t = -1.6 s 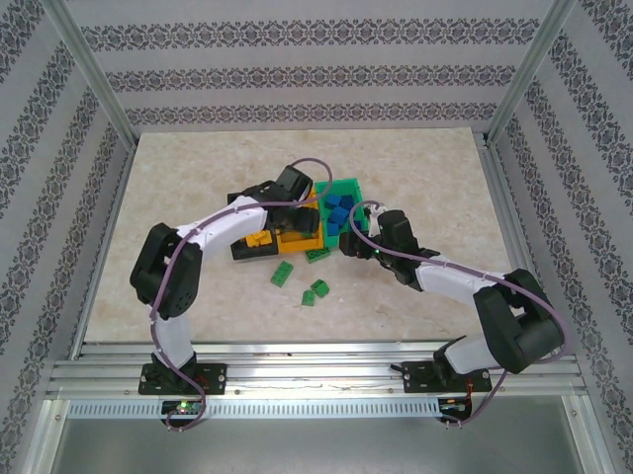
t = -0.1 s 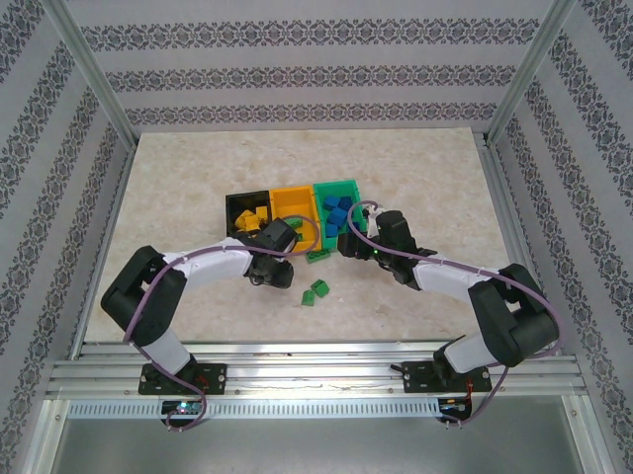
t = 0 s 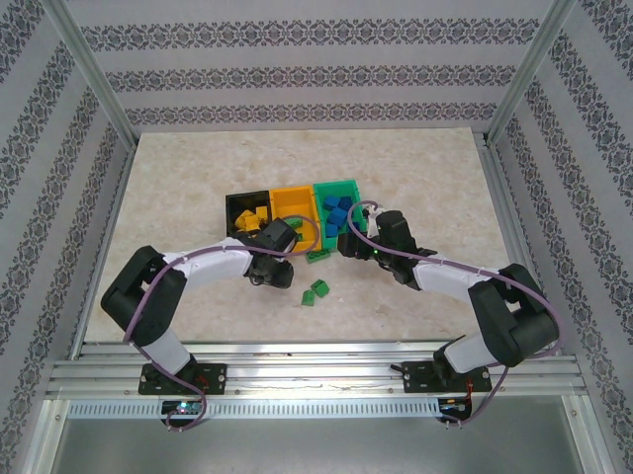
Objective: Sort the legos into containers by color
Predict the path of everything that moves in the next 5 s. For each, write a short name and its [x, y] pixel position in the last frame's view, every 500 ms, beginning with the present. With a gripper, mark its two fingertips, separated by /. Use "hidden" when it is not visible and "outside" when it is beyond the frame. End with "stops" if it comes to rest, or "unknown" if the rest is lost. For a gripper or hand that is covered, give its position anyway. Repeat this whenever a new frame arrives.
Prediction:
robot's left gripper: [275, 278]/[285, 280] [286, 260]/[295, 263] [297, 214]/[308, 215] [293, 212]/[310, 212] [298, 228]/[318, 231] [292, 290]/[309, 300] [297, 295]/[314, 306] [304, 296]/[316, 304] [305, 296]/[313, 301] [305, 283]/[312, 288] [304, 223]/[312, 226]

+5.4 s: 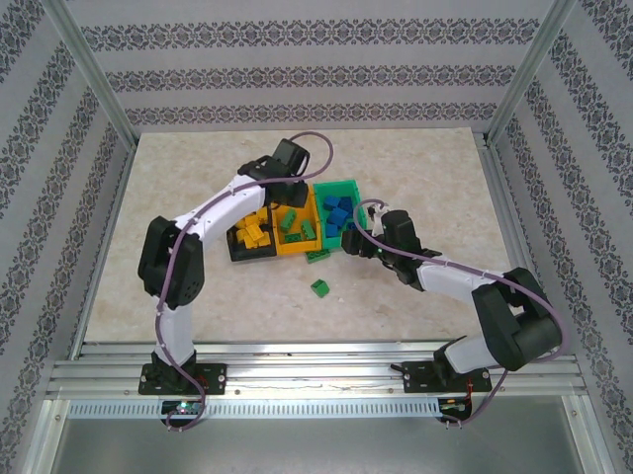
robot's left gripper: [289, 194]/[299, 197] [288, 203]/[309, 207] [287, 218]/[308, 221] [297, 246]/[317, 254] [299, 266]/[318, 274] [309, 283]/[328, 291] [316, 282]/[334, 290] [312, 284]/[330, 293] [315, 286]/[329, 293] [316, 286]/[326, 291] [318, 275]/[327, 280]

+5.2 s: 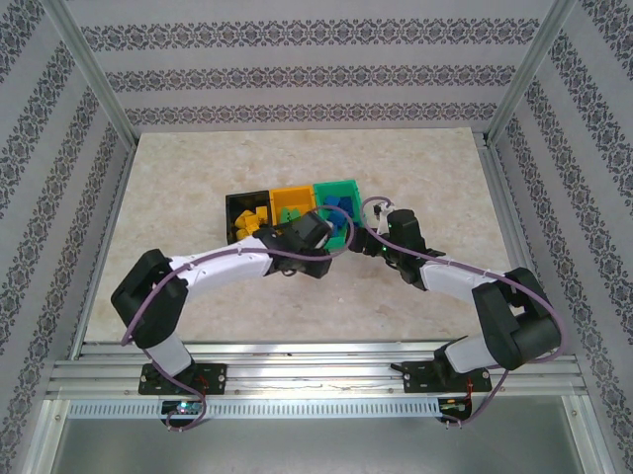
long green lego brick: [285, 219] [285, 219] [285, 219] [285, 219] [284, 219] [279, 216] [275, 214] stops
small green lego brick: [295, 216] [295, 216] [295, 216] hidden [294, 216] [290, 213] [286, 210] stops
small green lego brick: hidden hidden hidden hidden [282, 206] [278, 204] [273, 203] stops
yellow bin: [296, 219] [296, 219] [296, 219] [296, 219] [295, 219] [291, 216] [287, 213] stops
green bin: [340, 213] [340, 213] [340, 213] [340, 213] [339, 212] [334, 208] [330, 203] stops
robot's left gripper: [314, 260]/[323, 264] [291, 204]/[304, 206] [281, 211]/[303, 213] [276, 215]/[298, 215] [267, 239]/[288, 238] [265, 245]/[286, 244] [256, 238]/[277, 238] [255, 242]/[275, 242] [254, 244]/[274, 244] [254, 243]/[273, 243] [244, 247]/[263, 245]
robot's right gripper: [349, 233]/[367, 234] [349, 232]/[368, 234] [349, 232]/[368, 234] [348, 231]/[366, 233] [342, 235]/[360, 236] [323, 231]/[341, 231] [311, 255]/[332, 248] [307, 257]/[328, 248] [308, 258]/[326, 249] [308, 255]/[325, 247] [302, 247]/[320, 239]

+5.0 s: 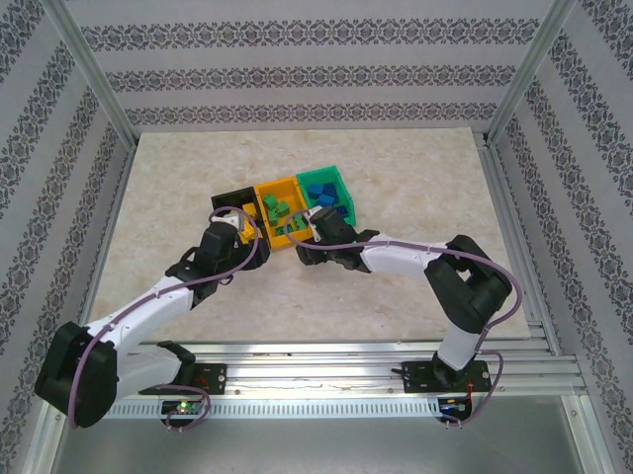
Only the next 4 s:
robot's left gripper: [244, 247]/[264, 245] [235, 251]/[254, 246] [210, 256]/[241, 245] [174, 248]/[206, 233] [156, 246]/[189, 232] [165, 234]/[198, 225] [175, 230]/[208, 224] [176, 227]/[210, 223] [178, 225]/[211, 221]
robot's right gripper: [303, 248]/[321, 240] [273, 191]/[294, 186] [292, 212]/[313, 206] [373, 206]/[401, 205] [428, 215]/[460, 225] [425, 213]/[459, 220] [415, 220]/[448, 223] stops

